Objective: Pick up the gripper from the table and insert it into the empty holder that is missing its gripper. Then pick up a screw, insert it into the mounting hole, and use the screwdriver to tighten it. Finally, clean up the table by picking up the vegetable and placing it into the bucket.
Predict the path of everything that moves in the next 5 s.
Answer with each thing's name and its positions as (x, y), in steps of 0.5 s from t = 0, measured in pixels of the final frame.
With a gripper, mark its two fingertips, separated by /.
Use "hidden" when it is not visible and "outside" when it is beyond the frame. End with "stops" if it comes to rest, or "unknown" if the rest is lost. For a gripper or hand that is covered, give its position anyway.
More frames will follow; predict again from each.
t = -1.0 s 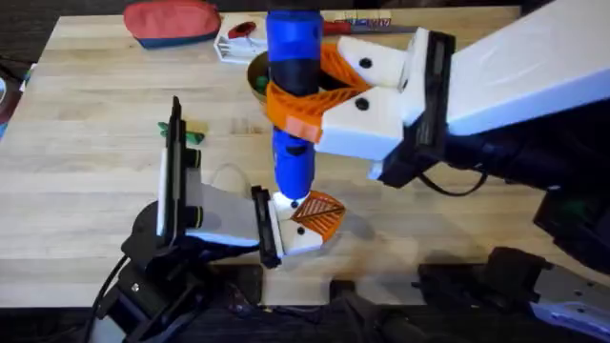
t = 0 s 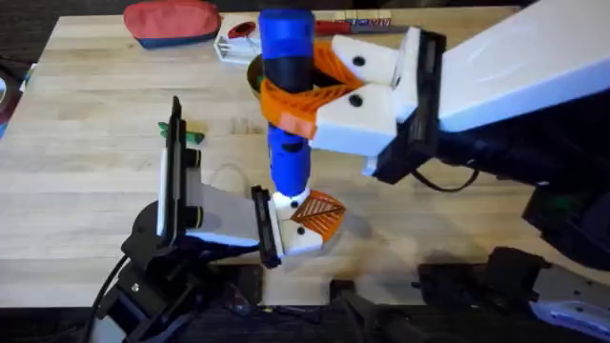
blue electric screwdriver: (288, 101) (378, 38) hidden hidden hidden (416, 75) stops
left gripper: (345, 207)/(345, 211) (345, 207)/(345, 211) (345, 207)/(345, 211) (345, 207)/(345, 211) (299, 173)/(322, 181) (254, 140)/(298, 151) (219, 120)/(245, 141) (192, 109)/(171, 143) (180, 108)/(137, 147) (191, 119)/(164, 152) (189, 132)/(177, 142)
right gripper: (262, 83)/(274, 65) (357, 15)/(371, 2) (414, 32)/(421, 29) (393, 56)/(401, 49) (386, 53)/(395, 45) (380, 51)/(389, 41) (377, 45)/(387, 36) (377, 36)/(386, 28) (374, 31)/(383, 24) (366, 30)/(375, 23) (363, 31)/(372, 24)

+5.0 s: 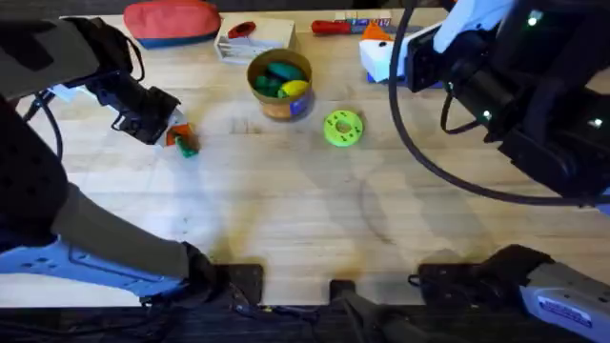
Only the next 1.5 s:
green toy vegetable bundle: (182, 141) (226, 77) (265, 50) (284, 68)
left gripper: (189, 132)/(177, 142) (232, 67)/(221, 73) (276, 34)/(248, 44) (302, 43)/(250, 63)
right gripper: (363, 31)/(372, 24) (363, 32)/(372, 24) (367, 37)/(397, 20) (372, 43)/(435, 12)

